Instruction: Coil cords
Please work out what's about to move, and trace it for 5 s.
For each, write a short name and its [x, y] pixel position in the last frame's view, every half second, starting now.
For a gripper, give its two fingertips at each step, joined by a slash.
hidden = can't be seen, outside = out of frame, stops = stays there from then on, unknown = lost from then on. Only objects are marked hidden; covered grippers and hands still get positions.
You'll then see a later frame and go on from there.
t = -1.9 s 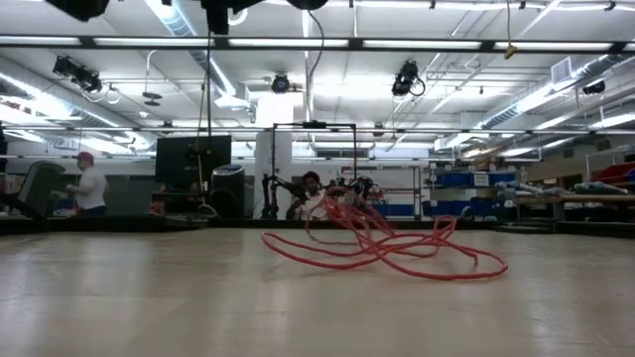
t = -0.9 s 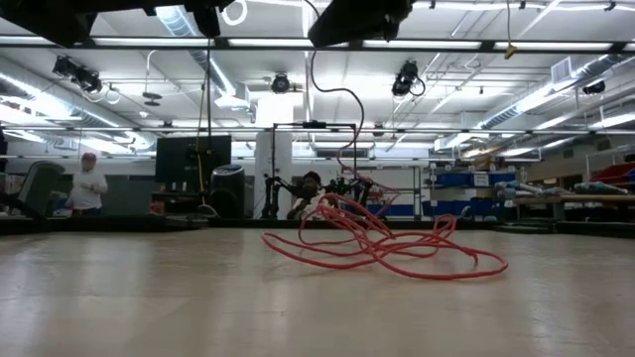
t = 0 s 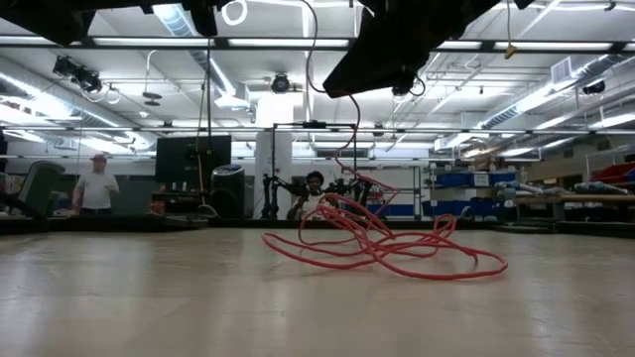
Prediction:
black spool: hidden hidden [293, 2] [275, 65] [290, 50] [301, 15] [303, 16] [293, 46] [299, 43] [305, 26] [305, 32]
robot's left gripper: outside outside [277, 1]/[277, 1] [260, 73]/[260, 73] [269, 58]/[269, 58] [287, 12]/[287, 12] [285, 15]/[285, 15] [275, 50]/[275, 50] [282, 47]/[282, 47] [290, 22]/[290, 21] [288, 30]/[288, 30]
robot's right gripper: [327, 89]/[329, 94] [335, 103]/[336, 103] [367, 85]/[367, 85] outside [283, 4]/[283, 4] [285, 15]/[285, 15] outside outside outside outside [314, 16]/[315, 23]

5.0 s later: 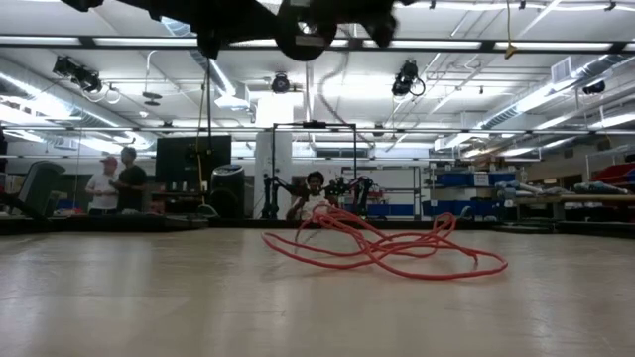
black spool: [305, 32] [293, 68] [294, 60] [302, 35] [303, 31] [300, 44] [294, 81] [304, 110] [316, 114] [323, 122] [321, 110]
robot's left gripper: [288, 30]/[288, 30] [278, 63]/[278, 63] [279, 55]/[279, 55] [285, 35]/[285, 35] [286, 32]/[286, 32] [288, 29]/[288, 29] [272, 95]/[272, 95] [292, 122]/[292, 122] [307, 121]/[307, 121] [315, 128]/[315, 128] [313, 122]/[313, 122]
robot's right gripper: [314, 16]/[315, 23] [338, 80]/[339, 82] [330, 116]/[332, 118] [321, 102]/[323, 107] [328, 121]/[331, 125] [321, 100]/[322, 103] [331, 97]/[331, 97] [304, 77]/[304, 77] [316, 94]/[316, 94] [320, 102]/[321, 102] [344, 96]/[347, 98]

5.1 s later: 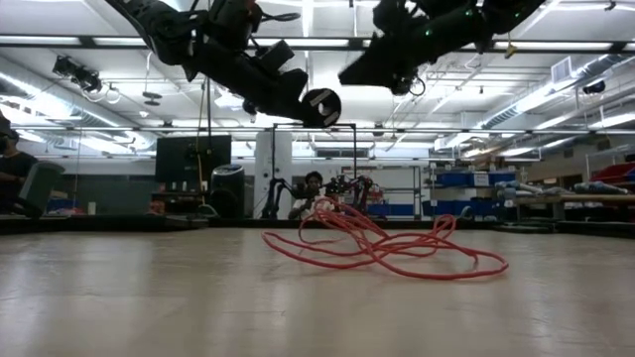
black spool: [320, 108] [319, 100] [324, 89] [325, 71] [323, 58] [315, 57] [315, 53] [320, 45] stops
robot's left gripper: [309, 119]/[309, 119] [308, 111]/[308, 111] [313, 103]/[313, 103] [314, 82]/[314, 82] [311, 68]/[311, 68] [297, 72]/[297, 72] [300, 69]/[300, 69] [309, 57]/[309, 57] stops
robot's right gripper: [339, 77]/[340, 81] [359, 141]/[361, 145] [349, 135]/[349, 140] [350, 131]/[349, 138] [346, 117]/[345, 125] [350, 128]/[349, 135] [340, 118]/[339, 124] [337, 118]/[337, 123] [340, 127]/[340, 134] [344, 120]/[342, 129] [344, 105]/[341, 116]

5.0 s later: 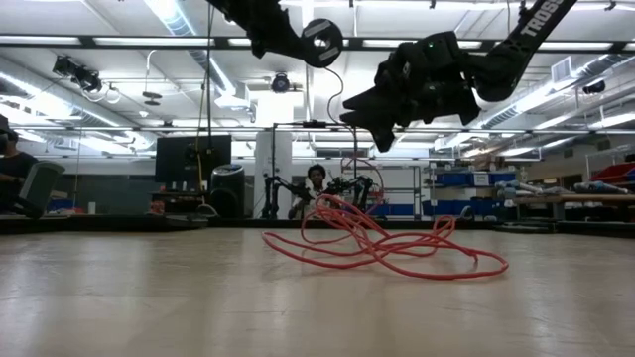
black spool: [321, 43] [324, 37] [310, 59] [306, 71] [336, 76] [349, 65] [349, 62] [339, 76] [329, 66] [318, 49] [316, 56]
robot's left gripper: [308, 58]/[308, 58] [312, 53]/[312, 53] [296, 72]/[296, 71] [290, 82]/[290, 82] [326, 92]/[326, 92] [340, 73]/[340, 73] [337, 74]/[337, 74] [333, 73]/[333, 73] [321, 83]/[321, 83] [312, 70]/[312, 70] [310, 76]/[310, 76]
robot's right gripper: [344, 105]/[341, 116] [340, 120]/[340, 123] [354, 107]/[353, 107] [356, 68]/[356, 68] [329, 59]/[329, 59] [323, 100]/[323, 100] [327, 110]/[327, 110] [330, 117]/[330, 117] [367, 132]/[369, 132] [370, 76]/[370, 79] [358, 100]/[359, 107]

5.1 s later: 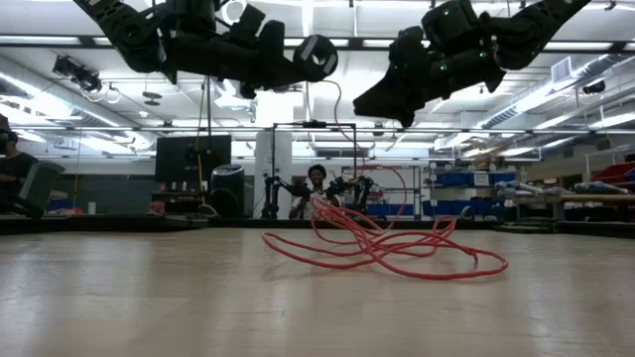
black spool: [316, 58] [311, 62] [311, 61] [314, 57] [314, 57] [315, 57] [315, 57] [314, 57] [314, 60] [314, 60] [312, 71]
robot's left gripper: [310, 76]/[310, 76] [307, 80]/[307, 80] [306, 81]/[306, 81] [308, 75]/[308, 75] [309, 75]/[309, 75] [309, 76]/[309, 76] [309, 75]/[309, 75] [309, 75]/[309, 75] [308, 78]/[308, 78] [308, 78]/[308, 78] [305, 92]/[305, 92]
robot's right gripper: [355, 106]/[356, 113] [344, 124]/[345, 131] [341, 118]/[341, 128] [338, 108]/[339, 117] [341, 116]/[342, 124] [341, 111]/[341, 120] [336, 106]/[337, 113] [334, 105]/[335, 109] [335, 108]/[335, 108] [335, 109]/[335, 109] [345, 101]/[345, 101]

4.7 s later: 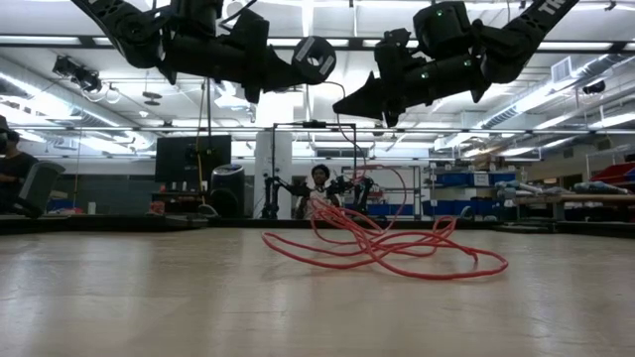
black spool: [314, 60] [312, 79] [311, 87] [318, 91] [323, 73] [326, 78] [329, 102] [328, 99] [329, 95] [329, 91] [329, 89]
robot's left gripper: [308, 79]/[308, 79] [304, 97]/[304, 97] [303, 105]/[303, 105] [309, 106]/[309, 106] [319, 84]/[319, 84] [321, 89]/[321, 89] [321, 124]/[321, 124] [323, 115]/[323, 115] [324, 111]/[324, 111] stops
robot's right gripper: [335, 109]/[335, 109] [348, 100]/[348, 100] [337, 78]/[337, 78] [322, 66]/[322, 66] [320, 78]/[321, 80] [339, 73]/[340, 76] [353, 102]/[356, 105] [354, 99]/[355, 102] [363, 137]/[365, 138] [356, 156]/[358, 159] [367, 167]/[369, 172]

